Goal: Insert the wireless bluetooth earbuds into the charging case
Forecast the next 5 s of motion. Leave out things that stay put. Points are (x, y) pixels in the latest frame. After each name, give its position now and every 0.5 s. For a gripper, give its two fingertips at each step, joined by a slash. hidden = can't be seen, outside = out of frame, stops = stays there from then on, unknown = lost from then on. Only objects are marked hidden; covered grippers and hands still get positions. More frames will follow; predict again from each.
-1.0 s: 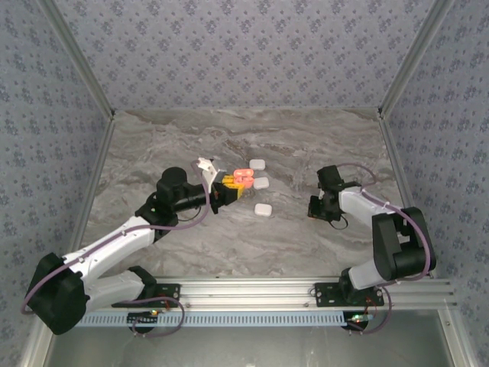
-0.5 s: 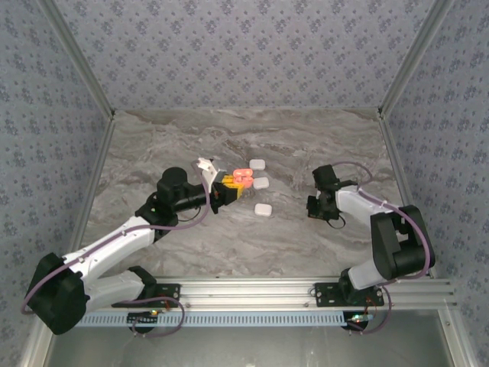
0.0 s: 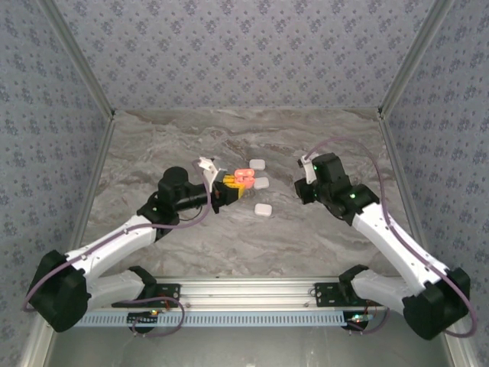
orange charging case: (244, 178) (247, 182) (248, 183) (248, 184) (248, 183) (249, 182) (249, 182) (250, 183) (253, 196) (258, 225) (259, 232)
robot's left gripper: (242, 183)/(244, 186) (246, 187)/(248, 190) (246, 188)/(248, 191) (246, 188)/(248, 191) (247, 188)/(248, 192) (247, 187)/(249, 190) (248, 187)/(250, 190) (249, 187)/(250, 190) (249, 191)/(250, 194) (257, 229)/(260, 230) (256, 235)/(264, 234)
robot's right gripper: (298, 185)/(303, 183) (267, 175)/(271, 171) (258, 177)/(261, 173) (256, 180)/(259, 175) (253, 185)/(257, 178) (257, 172)/(272, 156) (242, 186)/(255, 173) (243, 191)/(254, 177) (259, 178)/(280, 165) (303, 168)/(333, 168) (312, 172)/(342, 174)

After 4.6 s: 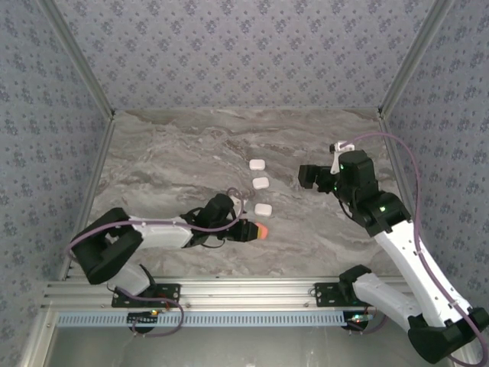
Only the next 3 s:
robot's left gripper: (257, 233)/(260, 233) (253, 235)/(264, 233) (201, 186)/(225, 182) (144, 181)/(172, 178) (143, 182)/(170, 180) (144, 177)/(170, 178) (141, 174)/(166, 173)
robot's right gripper: (305, 168)/(335, 169) (313, 173)/(343, 175) (330, 174)/(361, 178) (338, 186)/(366, 194) (328, 177)/(355, 179) stops

